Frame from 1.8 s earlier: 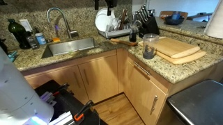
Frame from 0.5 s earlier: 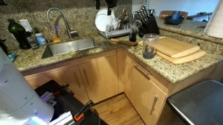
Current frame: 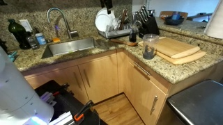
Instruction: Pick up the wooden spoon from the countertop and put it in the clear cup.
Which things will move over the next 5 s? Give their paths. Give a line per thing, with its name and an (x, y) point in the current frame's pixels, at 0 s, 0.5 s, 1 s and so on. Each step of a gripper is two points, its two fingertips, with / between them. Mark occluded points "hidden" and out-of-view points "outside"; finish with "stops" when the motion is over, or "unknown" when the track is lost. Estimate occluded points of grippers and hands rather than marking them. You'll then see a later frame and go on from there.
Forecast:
gripper: (110, 13)/(103, 8) (108, 18)/(104, 13) (105, 28)/(106, 22) (107, 30)/(110, 24) (109, 38)/(114, 33) (111, 39)/(115, 32) (111, 39)/(115, 33) (114, 34)/(119, 29) (116, 39)/(121, 34) (117, 41)/(122, 37) (116, 45)/(121, 41)

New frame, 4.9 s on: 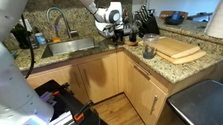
wooden spoon: (124, 42) (124, 42) (124, 42) (124, 42) (124, 42) (124, 42) (124, 43) (124, 44) (126, 43) (131, 38) (137, 28)
gripper: (117, 45)/(121, 41) (118, 44)/(123, 40) (119, 44)/(124, 39) (116, 43)/(121, 39) (118, 45)/(123, 41) (118, 46)/(123, 42) (121, 46)/(124, 43) (123, 45)/(124, 44) (124, 45)/(125, 45) (131, 40)/(132, 40) (130, 35)/(132, 34)

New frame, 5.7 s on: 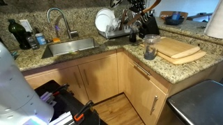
wooden spoon: (145, 11) hidden hidden hidden hidden (163, 1) (158, 4) (153, 8) (153, 8) (154, 10) (155, 11)
gripper: (144, 14)/(145, 13) outside outside outside outside outside outside (154, 8)/(155, 7) (155, 9)/(156, 7) (157, 10)/(158, 8) (157, 12)/(157, 10)

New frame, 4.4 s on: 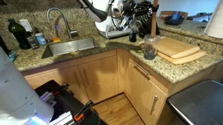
wooden spoon: (154, 9) (154, 11) (156, 9) (158, 7) (161, 6) (157, 10) (154, 14) (154, 16) (154, 20) (154, 23) (153, 24)
gripper: (157, 9)/(158, 7) (157, 11)/(158, 9) (154, 13)/(155, 11) (154, 13)/(155, 11) (163, 6)/(164, 5) (163, 8)/(164, 8) (156, 15)/(157, 14) (156, 19)/(157, 18) (156, 23)/(157, 22) (155, 26)/(156, 25) (155, 27)/(156, 26)

